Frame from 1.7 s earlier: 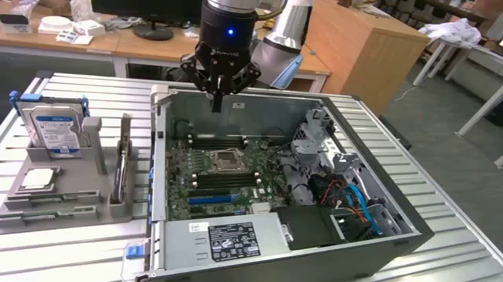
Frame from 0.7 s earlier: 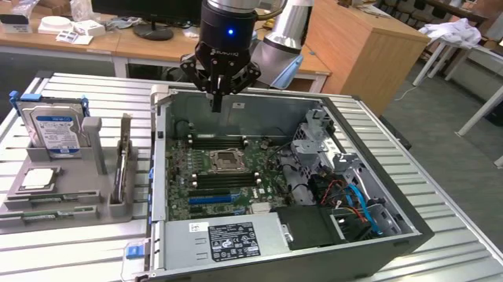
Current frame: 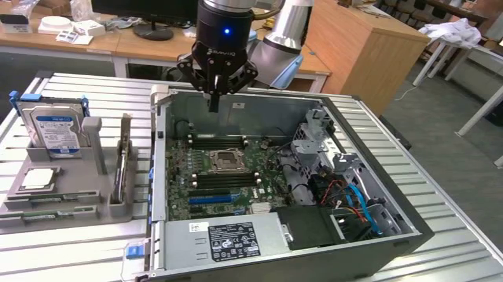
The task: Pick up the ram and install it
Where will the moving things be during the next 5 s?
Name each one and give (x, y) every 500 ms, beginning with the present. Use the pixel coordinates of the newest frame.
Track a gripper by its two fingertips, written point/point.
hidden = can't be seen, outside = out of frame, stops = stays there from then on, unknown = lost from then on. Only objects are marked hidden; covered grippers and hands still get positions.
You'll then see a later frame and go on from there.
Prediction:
gripper: (212, 108)/(212, 108) (209, 108)/(208, 108) (206, 108)/(205, 108) (203, 108)/(203, 108) (200, 108)/(200, 108) (196, 108)/(196, 108) (192, 107)/(192, 107) (188, 107)/(187, 107) (183, 107)/(183, 107) (179, 107)/(179, 107) (176, 107)/(175, 107)

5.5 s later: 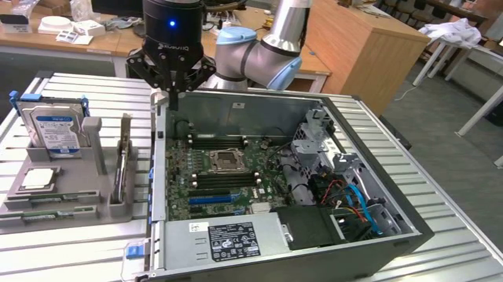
gripper: (172, 107)/(172, 107) (169, 106)/(169, 106) (166, 106)/(166, 106) (161, 106)/(161, 106) (156, 106)/(155, 106) (150, 106)/(150, 106) (145, 106)/(145, 106) (139, 105)/(138, 105) (133, 105)/(132, 105) (126, 105)/(126, 105) (119, 105)/(119, 105)

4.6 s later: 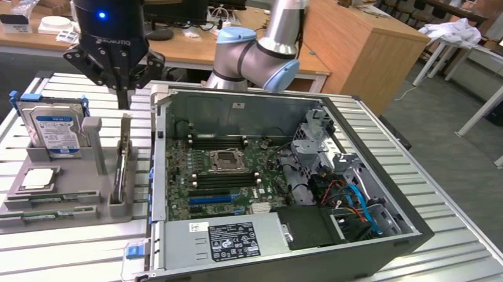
gripper: (125, 105)/(124, 105) (118, 105)/(117, 105) (110, 105)/(110, 105) (103, 105)/(103, 105) (96, 105)/(96, 105) (89, 104)/(88, 104) (81, 104)/(81, 104) (74, 104)/(73, 104) (66, 104)/(65, 104) (57, 104)/(57, 104) (49, 104)/(49, 104)

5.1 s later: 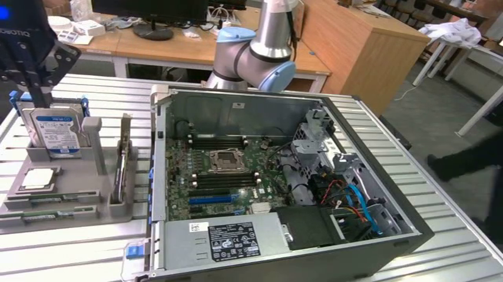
gripper: (47, 104)/(46, 104) (41, 104)/(41, 104) (41, 104)/(41, 103) (41, 104)/(41, 103) (41, 104)/(40, 103) (41, 104)/(40, 104) (41, 104)/(40, 104) (41, 104)/(40, 104) (40, 105)/(39, 105) (38, 108)/(38, 108) (37, 110)/(37, 110)

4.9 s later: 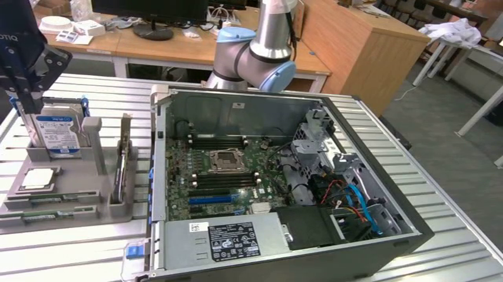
gripper: (37, 109)/(37, 109) (36, 111)/(36, 111) (35, 113)/(35, 113) (34, 115)/(33, 115) stops

